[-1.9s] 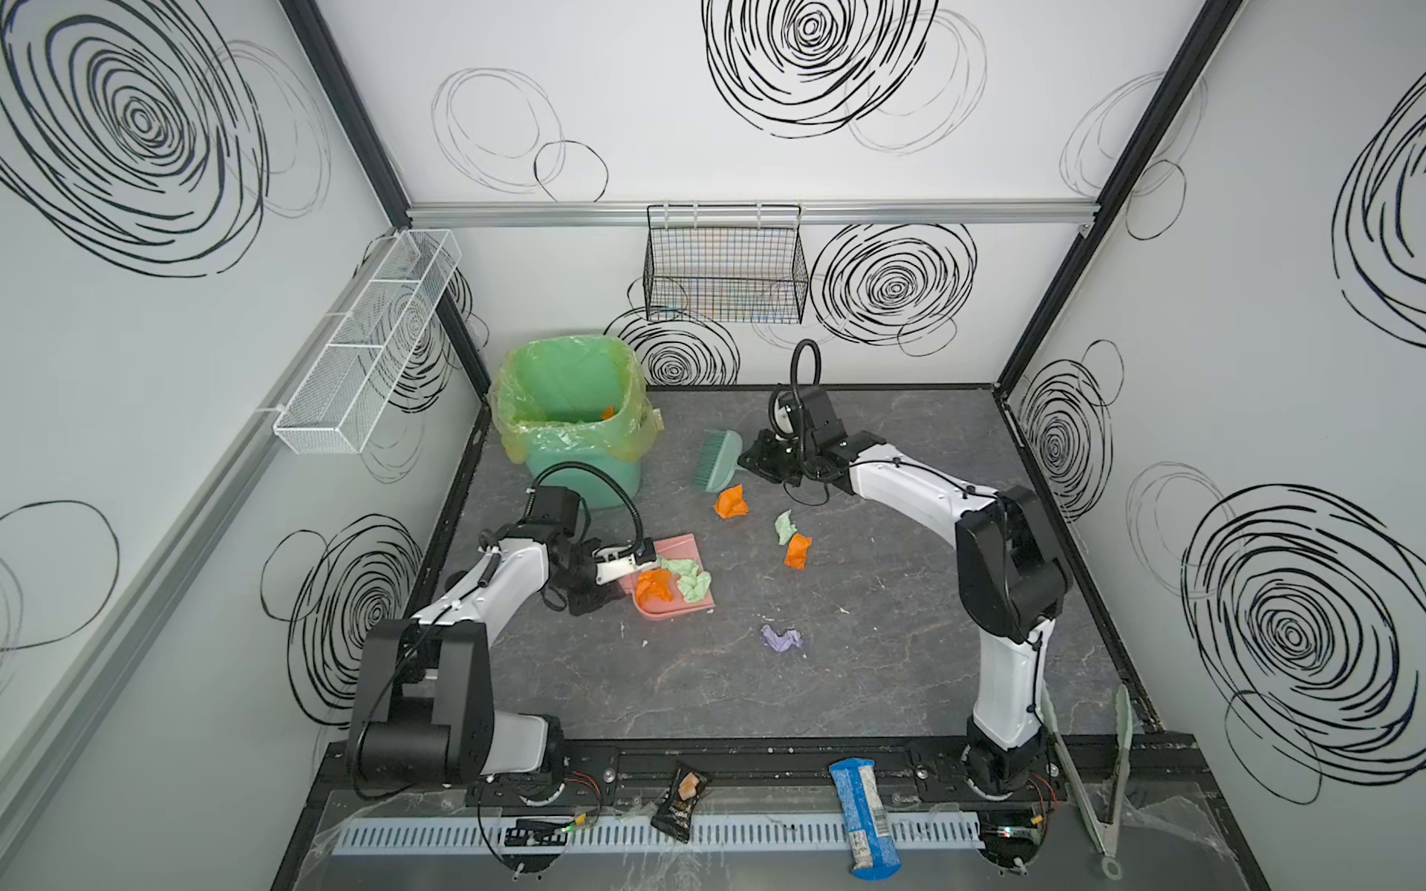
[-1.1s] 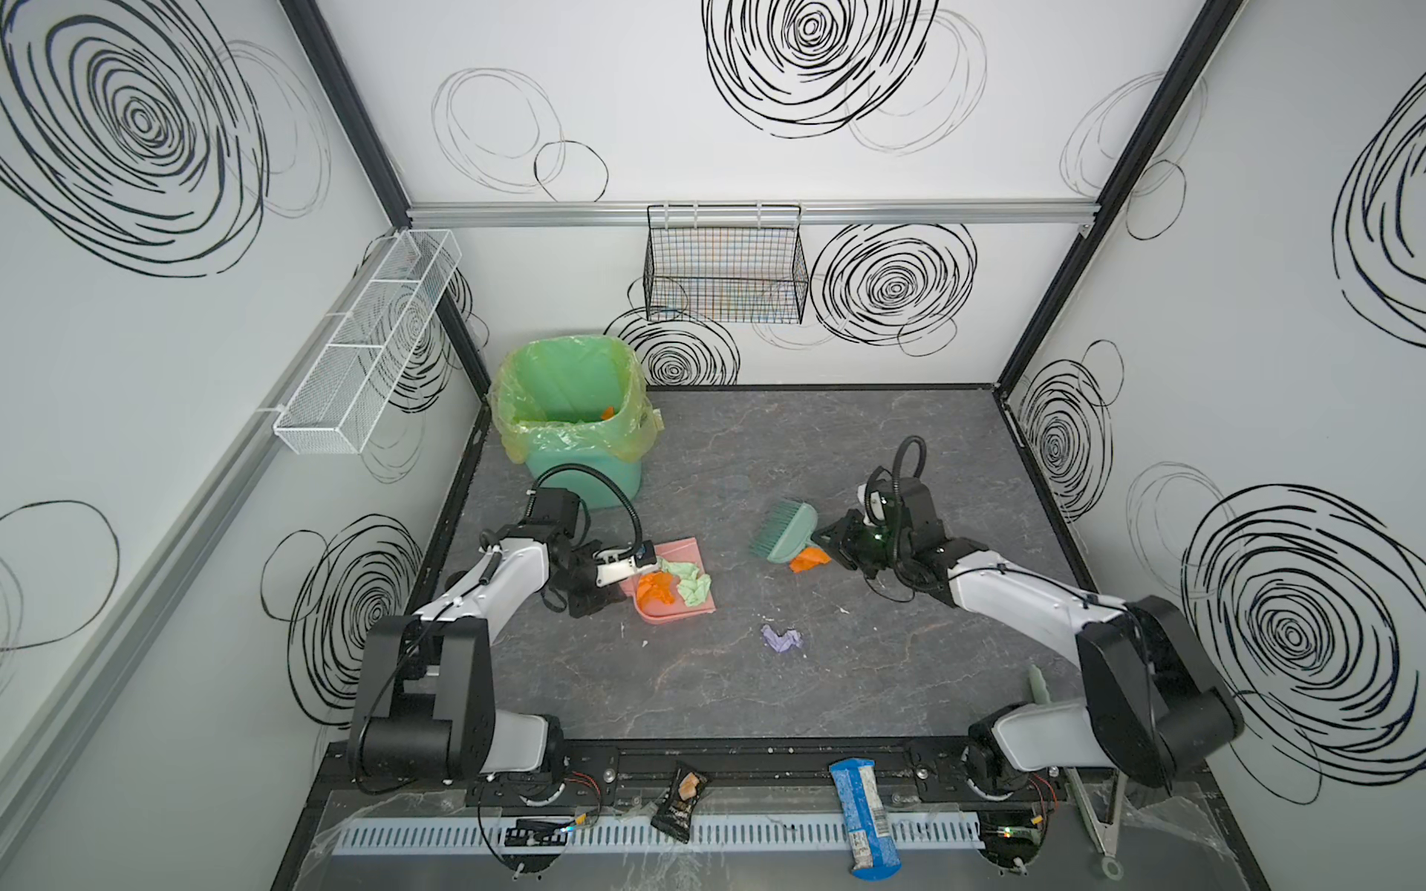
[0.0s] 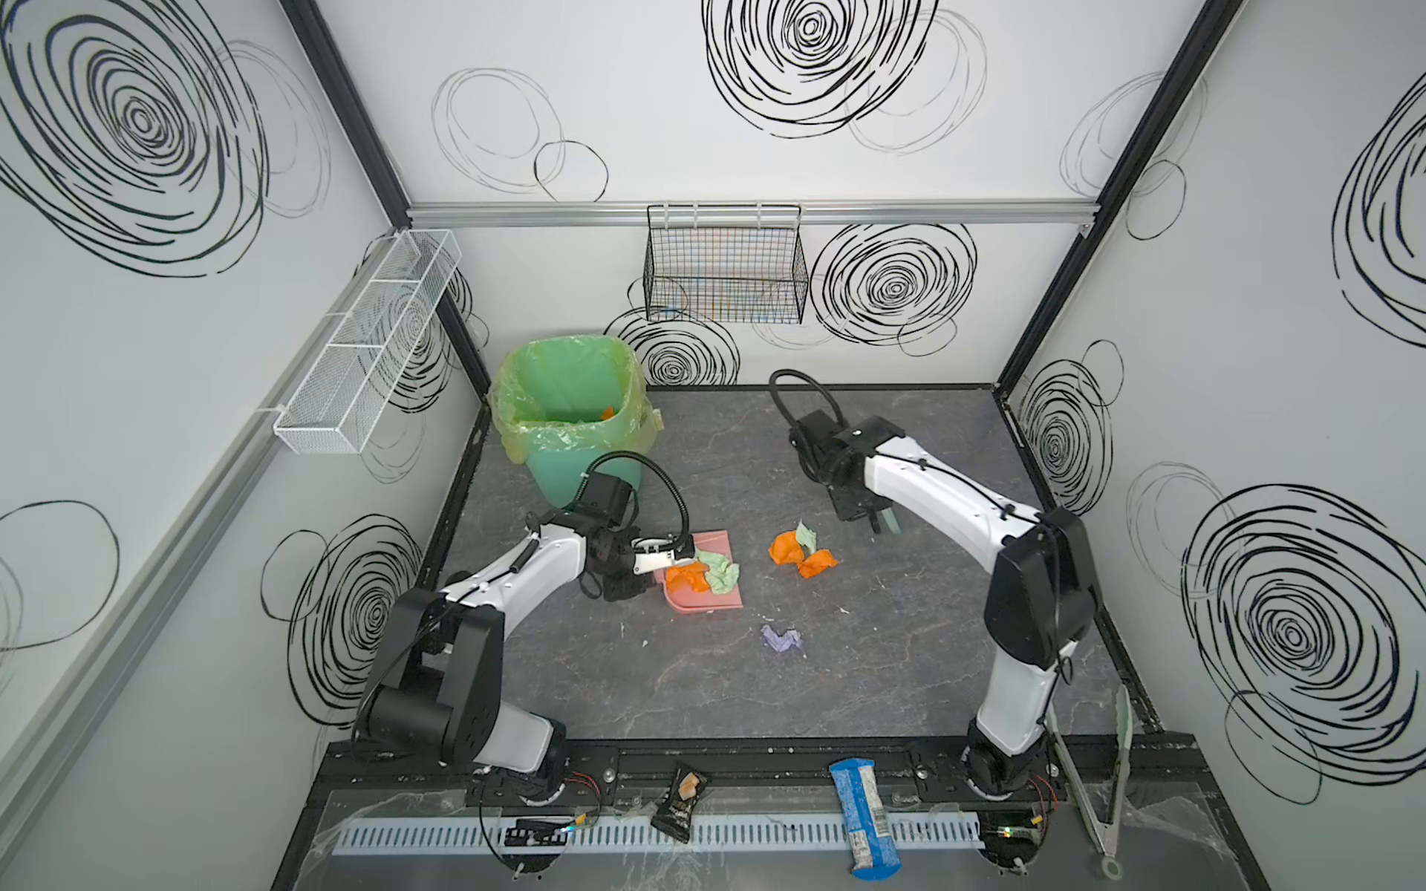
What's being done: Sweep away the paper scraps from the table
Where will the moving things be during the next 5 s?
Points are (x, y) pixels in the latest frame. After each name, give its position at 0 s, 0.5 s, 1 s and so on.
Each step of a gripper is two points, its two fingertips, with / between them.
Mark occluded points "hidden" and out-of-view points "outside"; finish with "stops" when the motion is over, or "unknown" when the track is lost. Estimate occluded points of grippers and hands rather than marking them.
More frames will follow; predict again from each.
pink dustpan: (693, 570) (700, 572) (706, 572) (710, 576) (713, 577) (715, 575) (708, 554) (695, 508) (652, 462) (584, 399) (530, 363)
green hand brush: (878, 510) (827, 548) (791, 561) (765, 563) (754, 551) (787, 516) (839, 507) (875, 528) (879, 538) (878, 548) (873, 552)
orange paper scrap: (686, 577) (693, 577) (700, 577) (701, 581) (700, 583) (700, 582) (691, 562) (676, 521) (630, 473) (561, 412) (513, 376)
orange paper scrap: (787, 548) (787, 548) (762, 581) (742, 591) (732, 594) (734, 595) (731, 574) (725, 528) (685, 478) (624, 412) (570, 383)
orange paper scrap: (818, 564) (816, 564) (784, 588) (769, 603) (763, 599) (764, 594) (761, 570) (758, 520) (717, 471) (653, 408) (599, 379)
large pale green paper scrap: (720, 572) (726, 575) (731, 575) (720, 584) (714, 586) (713, 588) (705, 569) (689, 527) (645, 478) (579, 417) (530, 383)
small pale green paper scrap: (804, 537) hidden (744, 570) (739, 572) (730, 572) (729, 572) (721, 550) (709, 500) (664, 453) (595, 390) (541, 359)
robot's left gripper: (651, 569)/(652, 584) (658, 568)/(659, 584) (665, 567)/(666, 582) (669, 570)/(671, 585) (671, 572)/(672, 588) (675, 573)/(677, 588) (669, 556)/(671, 571) (649, 512)/(651, 531) (602, 475)/(605, 493) (534, 414)/(540, 430) (482, 372)/(488, 388)
robot's right gripper: (872, 499)/(875, 498) (809, 541)/(811, 540) (773, 554)/(776, 553) (749, 555)/(752, 554) (750, 541)/(754, 541) (784, 511)/(788, 511) (876, 508)/(879, 509) (890, 536)/(893, 537) (882, 541)/(885, 542) (881, 550)/(884, 550) (878, 554)/(881, 555)

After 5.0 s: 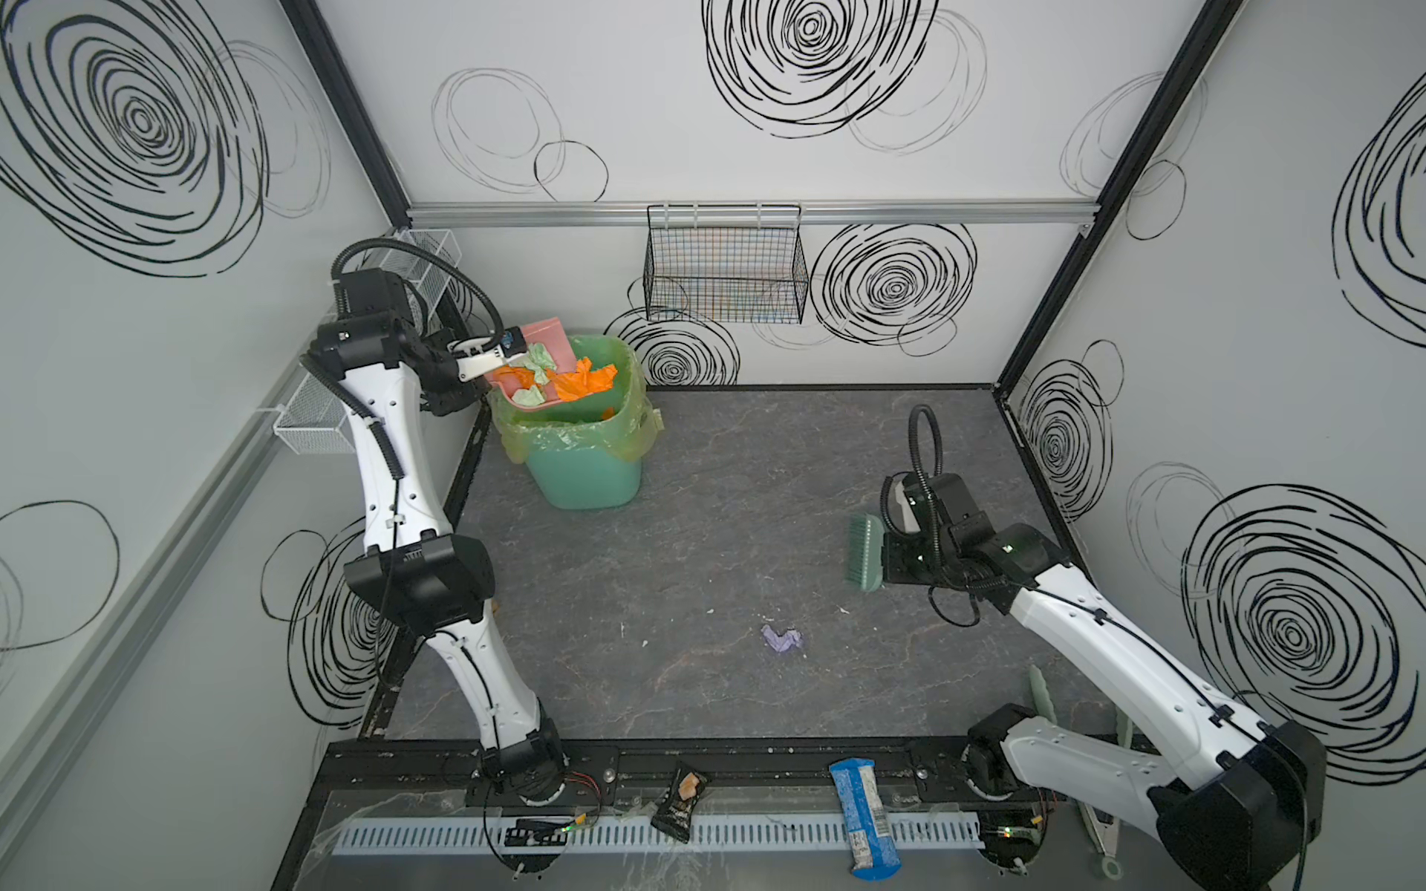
pink dustpan: (530, 363) (537, 363) (537, 343) (600, 448) (671, 618) (696, 632) (708, 631) (709, 612) (704, 572) (632, 461) (564, 381)
green hand brush: (873, 552) (871, 555) (877, 553) (889, 555) (877, 591) (833, 613) (778, 613) (796, 582) (878, 530) (884, 554) (879, 557)
large pale green paper scrap: (530, 383) (564, 399) hidden hidden hidden hidden hidden hidden hidden hidden hidden
small pale green paper scrap: (541, 359) (604, 392) hidden hidden hidden hidden hidden hidden hidden hidden hidden
purple paper scrap: (782, 639) (782, 639) (782, 639) (782, 639) (782, 639) (771, 643) (743, 651) (715, 639) (706, 601) (625, 493) (555, 412)
robot's left gripper: (482, 372)/(488, 388) (492, 353)/(493, 371) (465, 307)/(464, 326) (550, 461)/(552, 481) (633, 612)/(631, 630) (656, 622)/(655, 640) (666, 618)/(665, 635) (671, 618)/(670, 635) (656, 571)/(658, 588) (571, 458)/(575, 476) (502, 376)/(506, 394)
robot's right gripper: (878, 554)/(881, 555) (876, 557)/(879, 558) (878, 558)/(881, 559) (895, 544)/(899, 545) (866, 581)/(870, 581) (824, 609)/(828, 609) (764, 611)/(768, 610) (765, 585)/(768, 585) (883, 537)/(886, 538) (889, 552)/(893, 553) (885, 557)/(889, 558)

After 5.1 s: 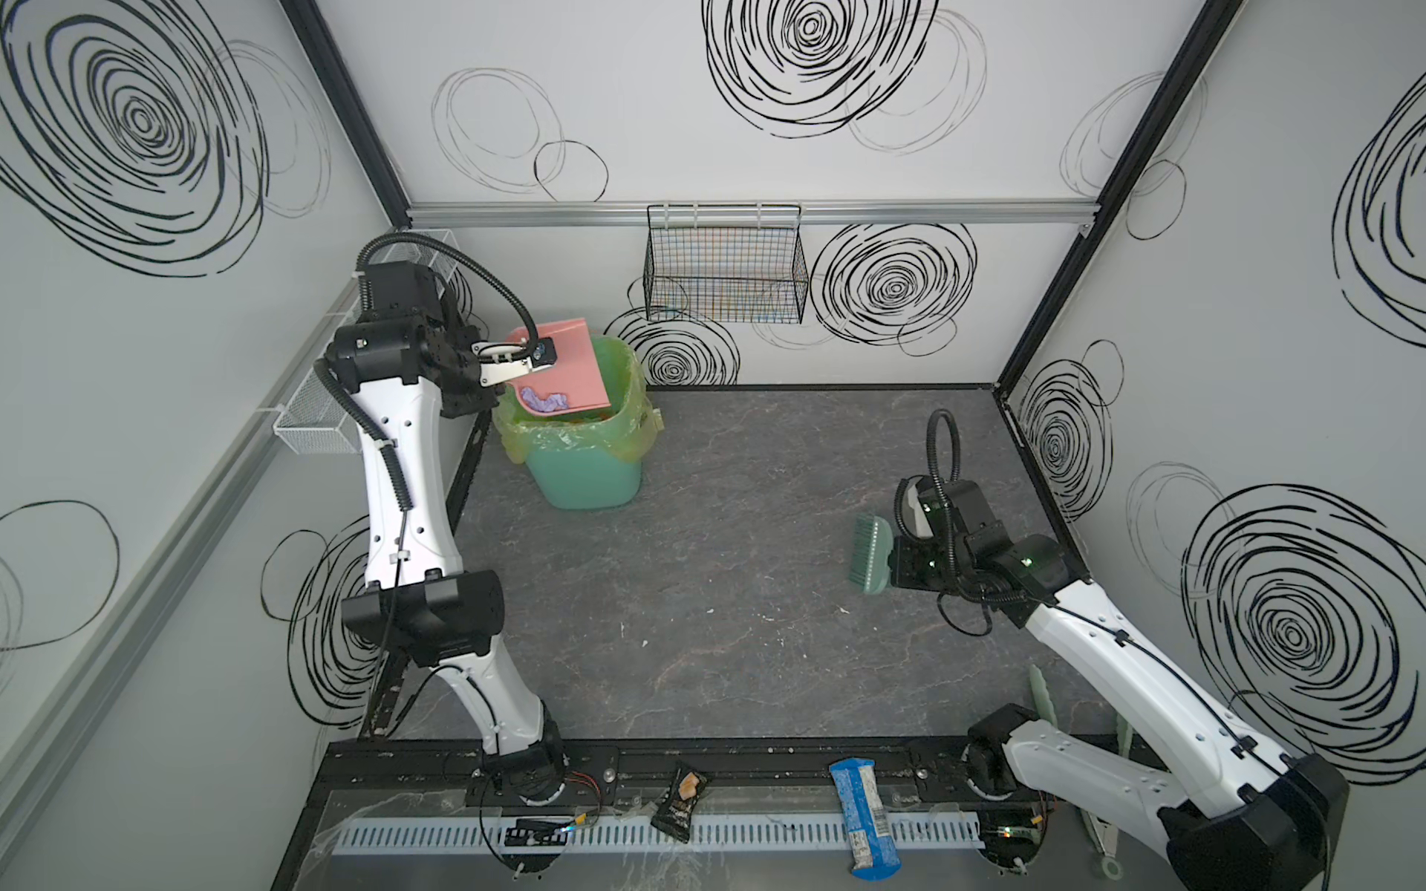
pink dustpan: (555, 370) (549, 366) (544, 322) (656, 460) (711, 579) (724, 578) stops
green hand brush: (878, 557) (878, 559) (880, 563) (888, 522) (899, 485) (877, 523) (871, 537) stops
purple paper scrap: (546, 401) (565, 399) (606, 405) hidden (608, 405) stops
robot's left gripper: (495, 370)/(500, 388) (494, 355)/(494, 373) (489, 312)/(489, 331) (597, 441)/(600, 461) (666, 575)/(669, 592) (684, 580)/(686, 596) (684, 571)/(688, 592) (678, 556)/(687, 609) (634, 488)/(662, 539) (583, 503)/(634, 521) (568, 507)/(623, 514)
robot's right gripper: (884, 558)/(888, 559) (884, 561)/(887, 562) (886, 566)/(889, 567) (895, 531)/(898, 532) (916, 499)/(918, 501) (898, 528)/(899, 530) (894, 547)/(900, 558) (899, 556)/(914, 577) (922, 535)/(951, 558) (953, 506)/(1001, 532) (964, 523)/(1018, 547)

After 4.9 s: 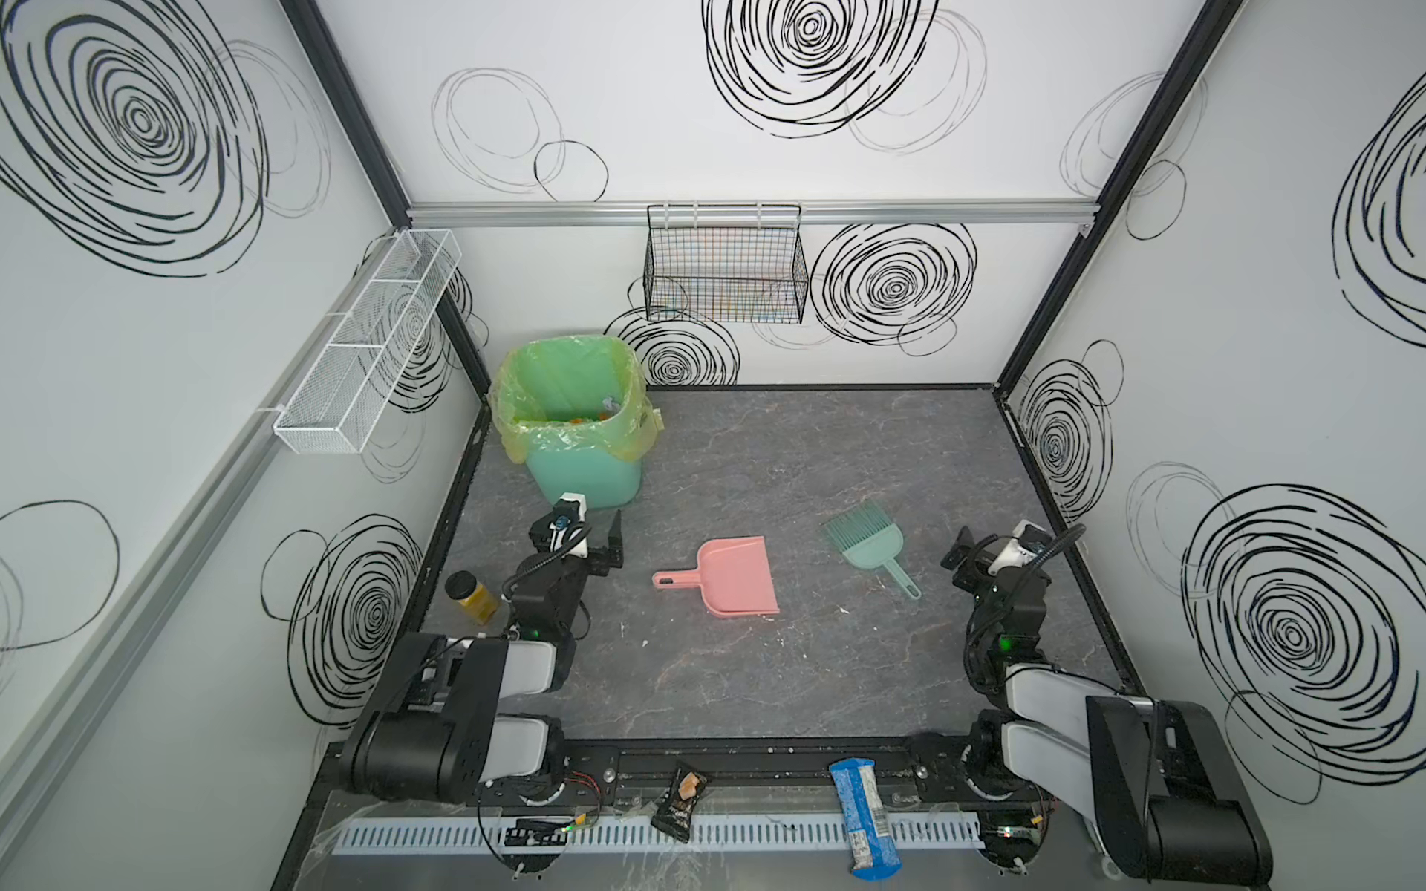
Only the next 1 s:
robot's right gripper: (963, 528)/(1015, 553) (951, 517)/(1007, 535) (944, 497)/(1000, 513)

